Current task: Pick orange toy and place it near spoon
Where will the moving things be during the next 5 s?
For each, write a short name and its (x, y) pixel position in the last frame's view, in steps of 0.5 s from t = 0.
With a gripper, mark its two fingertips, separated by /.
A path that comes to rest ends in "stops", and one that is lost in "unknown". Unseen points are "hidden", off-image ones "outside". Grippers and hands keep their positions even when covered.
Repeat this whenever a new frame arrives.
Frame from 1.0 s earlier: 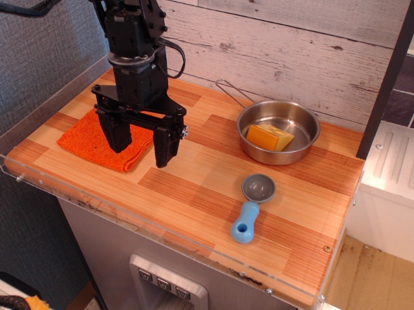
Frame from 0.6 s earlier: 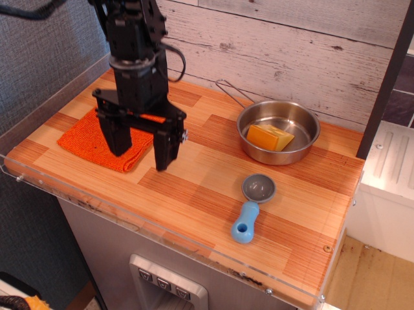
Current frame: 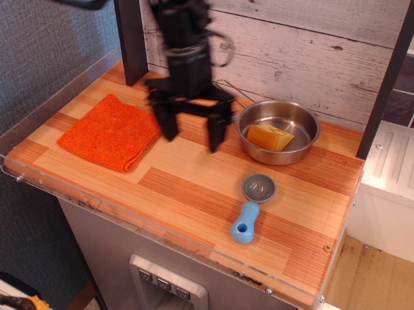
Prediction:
orange toy cheese wedge: (269, 138) (269, 138) (269, 138) (268, 138) (273, 138) (271, 124) (223, 91) (185, 140) (184, 171) (186, 184) (186, 184)
black robot gripper: (171, 138)/(214, 150) (231, 114)/(277, 126) (241, 118)/(286, 130) (243, 127)/(287, 140) (250, 136)/(295, 148) (253, 119)/(292, 127) (208, 84)/(243, 96) (170, 132)/(203, 145) (168, 163)/(200, 180) (164, 158)/(199, 179) (160, 117)/(199, 135)

